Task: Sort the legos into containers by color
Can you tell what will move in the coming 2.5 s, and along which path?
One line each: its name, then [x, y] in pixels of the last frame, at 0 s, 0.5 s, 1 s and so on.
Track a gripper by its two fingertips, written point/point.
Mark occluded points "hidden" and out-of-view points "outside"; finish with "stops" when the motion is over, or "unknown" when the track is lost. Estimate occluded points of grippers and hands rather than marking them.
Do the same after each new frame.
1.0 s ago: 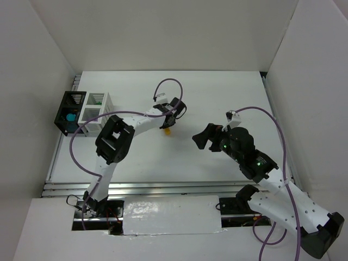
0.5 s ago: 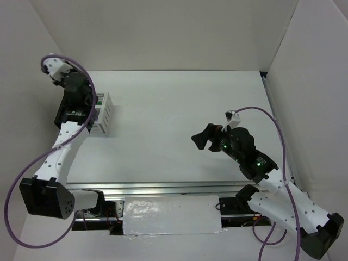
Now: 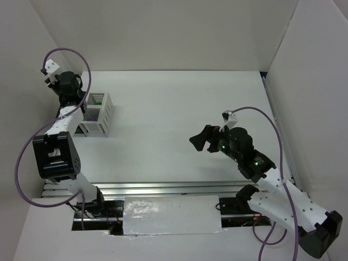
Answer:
robot's left gripper: [54, 85]/[58, 82] [59, 92]/[62, 88] [57, 94]/[67, 85] [52, 86]/[66, 72] [66, 111]/[86, 100] [56, 155]/[78, 145]
robot's right gripper: [191, 138]/[205, 138] [189, 139]/[204, 138] [188, 140]/[203, 139] [188, 140]/[203, 139] [216, 118]/[234, 120] [259, 144]/[276, 144]

